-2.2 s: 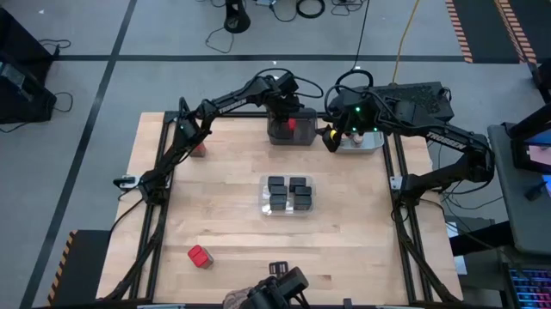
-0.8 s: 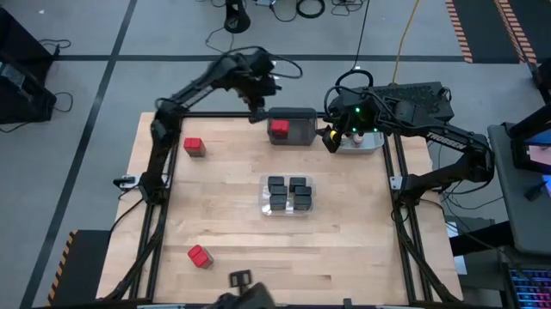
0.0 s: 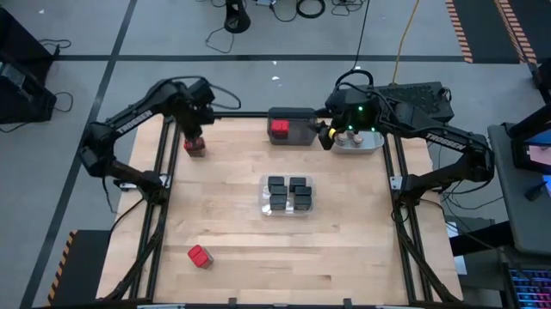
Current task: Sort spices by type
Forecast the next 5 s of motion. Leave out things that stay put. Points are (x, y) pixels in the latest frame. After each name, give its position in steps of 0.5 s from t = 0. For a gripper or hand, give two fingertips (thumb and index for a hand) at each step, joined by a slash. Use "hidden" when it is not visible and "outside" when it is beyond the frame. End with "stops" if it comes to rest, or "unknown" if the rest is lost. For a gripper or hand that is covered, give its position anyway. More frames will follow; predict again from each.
red-lidded spice jar: (195, 148) (195, 148) (195, 148) (195, 148) (195, 148) (198, 141) (214, 126) (255, 110) (281, 110) stops
hand on the left: outside outside outside outside outside outside outside (240, 300)/(232, 286) (252, 293)/(246, 278) (259, 286)/(254, 272) (258, 284)/(252, 270)
robot's left gripper: (197, 137)/(197, 137) (190, 144)/(191, 152) (191, 136)/(191, 152) (193, 136)/(192, 152) (191, 138)/(191, 154) (191, 140)/(191, 151) (204, 114)/(206, 126) (246, 101)/(248, 113) (278, 98)/(279, 109) (281, 102)/(283, 113) (277, 101)/(279, 112)
robot's right gripper: (307, 125)/(314, 114) (306, 127)/(313, 116) (310, 132)/(316, 121) (309, 130)/(315, 119) (309, 130)/(315, 119) (309, 130)/(315, 119) (309, 130)/(315, 119) (308, 129)/(314, 118) (311, 139)/(317, 128) stops

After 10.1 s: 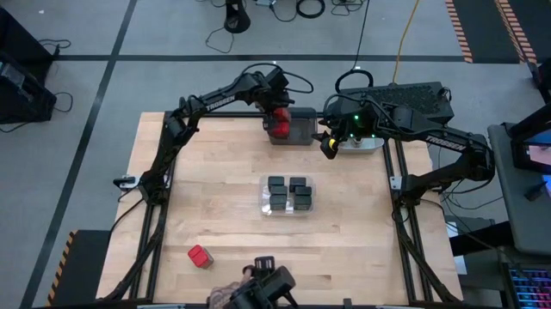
hand on the left: (255, 284)/(249, 270) (254, 284)/(247, 269) (254, 284)/(248, 269) (255, 284)/(249, 268) (256, 283)/(250, 267) (260, 283)/(254, 267) (264, 284)/(259, 268) (268, 284)/(263, 268) (268, 282)/(263, 265) (264, 279)/(259, 263) (262, 277)/(258, 263)
robot's left gripper: (274, 106)/(275, 118) (272, 106)/(274, 118) (273, 105)/(274, 117) (275, 102)/(276, 114) (275, 101)/(276, 113) (276, 102)/(276, 114) (281, 102)/(281, 114) (283, 102)/(282, 114) (286, 99)/(286, 112) (285, 97)/(285, 110) (283, 95)/(283, 108)
robot's right gripper: (311, 135)/(318, 124) (311, 135)/(318, 124) (304, 117)/(310, 107) (295, 121)/(300, 112) (285, 115)/(290, 105) (283, 115)/(287, 106) (283, 114)/(287, 104) (285, 113)/(289, 102) (286, 112)/(289, 105) stops

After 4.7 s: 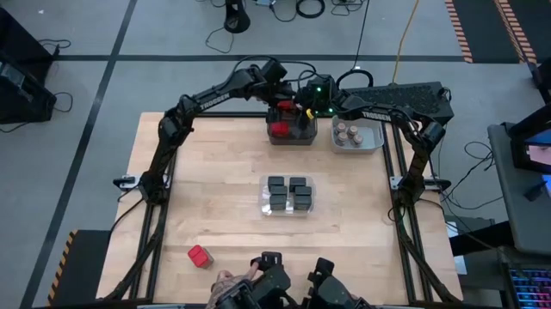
red-lidded spice jar: (287, 108) (288, 108) (288, 109) (288, 110) (288, 108) (288, 106) (281, 113) (274, 119) (272, 125) stops
hand on the left: (262, 277)/(257, 263) (263, 278)/(258, 263) (259, 279)/(254, 266) (244, 279)/(238, 264) outside outside outside outside outside outside outside
robot's left gripper: (284, 95)/(284, 108) (284, 91)/(285, 104) (285, 94)/(287, 107) (274, 67)/(278, 80) (261, 68)/(264, 76) (246, 85)/(249, 93) (249, 100)/(251, 107) (259, 109)/(260, 117) (263, 108)/(264, 119) (264, 104)/(267, 119) (267, 107)/(271, 126)
robot's right gripper: (289, 111)/(292, 105) (293, 114)/(296, 107) (291, 113)/(294, 107) (291, 113)/(294, 107) (288, 112)/(291, 105) (289, 109)/(292, 103) (283, 117)/(286, 110) (275, 122)/(278, 114) (272, 129)/(274, 121) stops

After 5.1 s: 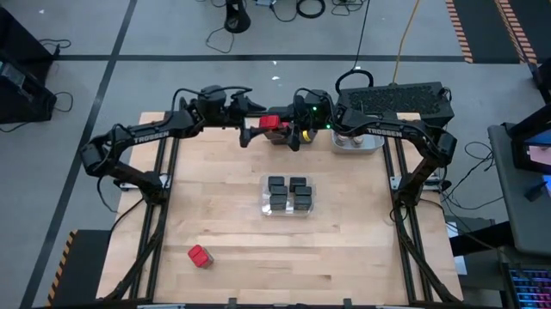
red-lidded spice jar: (271, 125) (270, 128) (270, 129) (270, 129) (270, 129) (270, 129) (270, 128) (270, 127) (269, 126) (261, 141) (241, 158)
robot's left gripper: (267, 109)/(270, 129) (271, 117)/(272, 137) (269, 121)/(270, 140) (269, 120)/(270, 138) (268, 118)/(270, 134) (268, 119)/(270, 133) (268, 118)/(270, 132) (268, 118)/(270, 131) (267, 117)/(270, 130) (264, 108)/(268, 121) (254, 116)/(259, 126)
robot's right gripper: (272, 129)/(274, 121) (271, 132)/(273, 124) (271, 133)/(273, 125) (272, 133)/(273, 125) (272, 134)/(273, 126) (272, 134)/(273, 126) (272, 134)/(273, 126) (272, 134)/(273, 125) (271, 133)/(274, 121) (280, 131)/(284, 116) (300, 125)/(307, 112)

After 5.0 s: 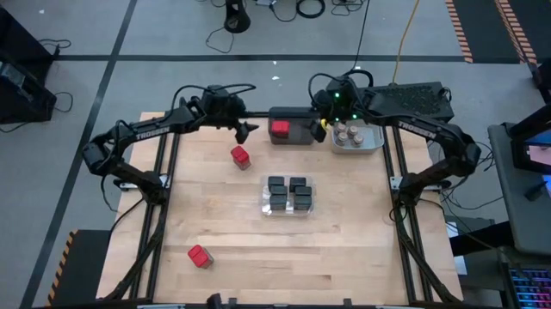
robot's left gripper: (254, 116)/(259, 126) (240, 122)/(245, 135) (244, 137)/(239, 151) (246, 148)/(238, 160) (247, 149)/(239, 160) (245, 149)/(237, 160) (247, 149)/(239, 159) (247, 144)/(239, 156) (248, 143)/(242, 155) (248, 140)/(243, 152) (253, 138)/(251, 151)
robot's right gripper: (300, 125)/(307, 112) (296, 131)/(301, 117) (292, 148)/(297, 134) (293, 159)/(298, 144) (293, 161)/(298, 146) (293, 161)/(298, 145) (293, 161)/(298, 145) (293, 160)/(297, 144) stops

